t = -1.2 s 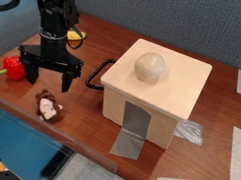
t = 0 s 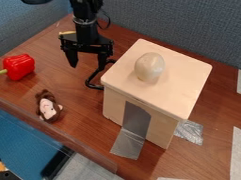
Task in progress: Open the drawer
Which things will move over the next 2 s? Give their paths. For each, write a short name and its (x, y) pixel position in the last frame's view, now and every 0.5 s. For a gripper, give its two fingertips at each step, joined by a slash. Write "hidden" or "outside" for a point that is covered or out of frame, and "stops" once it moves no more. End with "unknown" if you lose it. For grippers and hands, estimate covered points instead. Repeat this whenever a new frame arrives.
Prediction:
wooden drawer with red front and black handle: (146, 90) (142, 88) (129, 82) (113, 75) (100, 70)
black robot gripper: (74, 68)/(101, 71) (77, 75)/(97, 77) (72, 74)/(84, 76) (58, 68)/(70, 69) (45, 62)/(59, 62)

